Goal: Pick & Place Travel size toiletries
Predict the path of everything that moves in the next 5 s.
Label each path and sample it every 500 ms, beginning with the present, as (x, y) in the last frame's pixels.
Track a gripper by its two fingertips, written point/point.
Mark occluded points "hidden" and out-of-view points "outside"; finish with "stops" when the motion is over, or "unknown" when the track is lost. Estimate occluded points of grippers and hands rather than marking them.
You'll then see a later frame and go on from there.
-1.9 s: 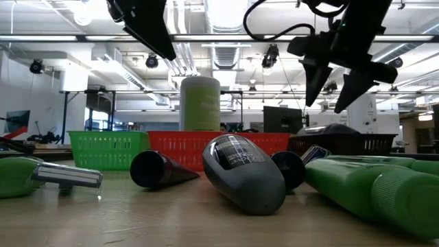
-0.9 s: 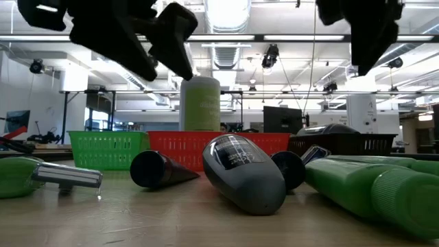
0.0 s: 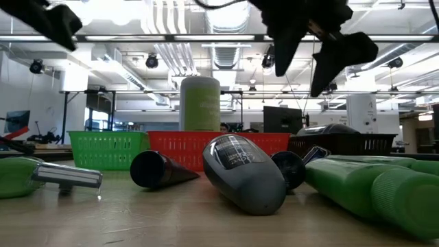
small green bottle: (14, 177) (14, 177) (14, 177) (15, 177) (17, 177) (30, 127) (54, 93) (101, 105) (120, 119) hidden hidden
robot's left gripper: (74, 50)/(50, 32) (28, 82)/outside (30, 135)/outside (52, 143)/outside (38, 183)/outside (25, 175)/outside (66, 93)/(30, 94) (112, 110)/(92, 114) (121, 124)/(103, 127) (130, 131)/(109, 134) (137, 108)/(115, 114)
robot's right gripper: (279, 76)/(313, 96) (276, 50)/(312, 71) (290, 45)/(318, 66) (300, 36)/(326, 58) (299, 31)/(325, 52) (307, 37)/(328, 53) (308, 44)/(325, 55) (305, 45)/(321, 55) stops

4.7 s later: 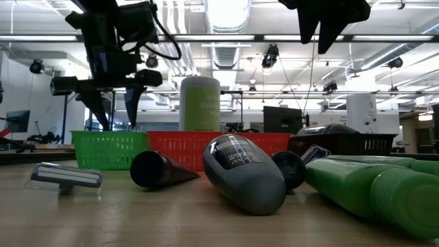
razor with clear cap: (67, 178) (67, 178) (67, 178) (67, 178) (64, 179) (92, 154) (151, 72) (180, 92) (181, 124) hidden hidden
robot's left gripper: (134, 126)/(110, 131) (130, 82)/(101, 86) (98, 109)/(44, 108) (89, 174)/(24, 178) (77, 187)/(53, 189) (85, 155)/(76, 156) (163, 75)/(163, 72) (188, 97)/(190, 95) (185, 128)/(188, 126) (184, 134)/(195, 127) (182, 94)/(194, 82)
robot's right gripper: (305, 45)/(321, 55) (305, 44)/(322, 55) (306, 44)/(321, 55) (308, 44)/(321, 54) (310, 40)/(325, 52) (311, 40)/(326, 51) (325, 16)/(337, 26) (331, 27)/(341, 33) (330, 29)/(338, 34) (329, 28)/(339, 34) (323, 25)/(332, 33)

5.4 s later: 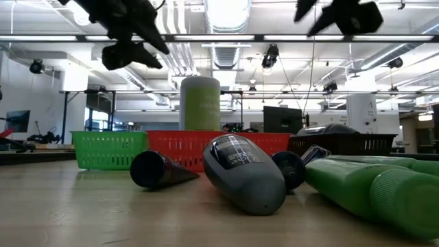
gray Dove bottle: (243, 174) (243, 174) (243, 174) (243, 174) (242, 174) (246, 175) (241, 176) (246, 129) (252, 66) (242, 26) (246, 14)
robot's left gripper: (161, 67)/(168, 54) (162, 76)/(133, 74) (231, 88)/(181, 93) (257, 119)/(197, 129) (262, 151)/(201, 165) (260, 149)/(199, 162) (250, 162)/(192, 174) (245, 139)/(205, 144) (246, 80)/(239, 75) (234, 36)/(239, 27) (238, 23)/(243, 15)
robot's right gripper: (297, 25)/(309, 40) (314, 31)/(332, 45) (318, 32)/(338, 47) (333, 25)/(354, 42) (339, 26)/(358, 42) (345, 32)/(361, 45) (343, 31)/(362, 45) (343, 31)/(362, 44) (322, 20)/(340, 34) outside/(296, 12) outside/(278, 12)

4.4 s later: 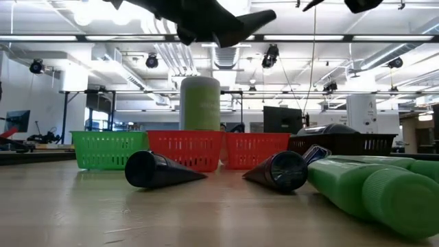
gray Dove bottle: (241, 28) (246, 15) (246, 8) (244, 6) (261, 16) (345, 63) (351, 99) (348, 118) (359, 133) stops
robot's left gripper: (235, 38)/(240, 28) (238, 25)/(243, 16) (241, 16)/(245, 6) (242, 12)/(246, 2) (237, 26)/(241, 16) (205, 69)/(206, 61) (204, 67)/(207, 59) (204, 67)/(207, 59) (200, 71)/(202, 64) (177, 84)/(174, 80) (84, 96)/(77, 93)
robot's right gripper: outside/(302, 11) outside/(278, 10) outside/(273, 13) outside/(260, 10) (257, 1)/(266, 15) (339, 54)/(349, 61) (348, 90)/(356, 95) (338, 101)/(348, 109) (329, 96)/(341, 103) (331, 60)/(350, 74) (330, 62)/(354, 78)

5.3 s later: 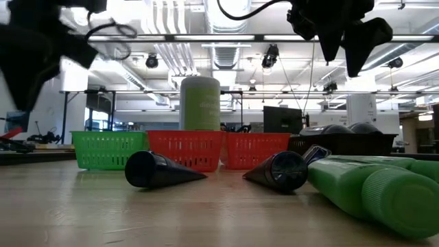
dark disposable razor: hidden hidden hidden hidden hidden hidden hidden hidden (58, 95) (152, 71) (181, 108)
robot's left gripper: (28, 109)/(21, 109) outside outside outside outside outside outside outside (63, 93)/(54, 96) (158, 63)/(153, 64) (187, 102)/(183, 104)
robot's right gripper: (330, 61)/(352, 77) (327, 63)/(348, 76) (327, 64)/(347, 76) (326, 62)/(348, 78) (324, 61)/(349, 78) (323, 61)/(350, 79) (326, 61)/(349, 77) (329, 60)/(347, 74) (326, 48)/(342, 62) (324, 45)/(344, 62) (320, 28)/(341, 48)

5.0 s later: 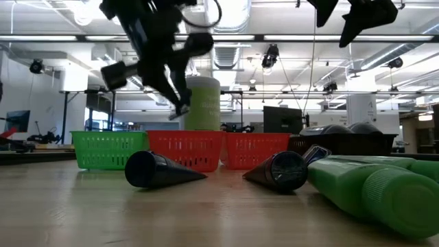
dark navy tube: (159, 170) (159, 170) (159, 170) (159, 170) (159, 170) (159, 170) (159, 170) (159, 170) (162, 169) (171, 165) (176, 163)
robot's left gripper: (187, 102)/(183, 104) (197, 133)/(192, 135) (204, 129)/(190, 135) (199, 78)/(185, 86) (150, 89)/(164, 74) (128, 107)/(151, 91) (126, 123)/(161, 112) (133, 138)/(180, 133) (131, 171)/(177, 170) (144, 182)/(182, 180) (197, 114)/(216, 107)
robot's right gripper: (320, 28)/(341, 48) (321, 25)/(342, 44) (323, 26)/(340, 43) (324, 26)/(344, 46) (319, 27)/(342, 49) (317, 40)/(343, 56) (328, 47)/(339, 57) (332, 42)/(339, 52) (335, 45)/(340, 53) stops

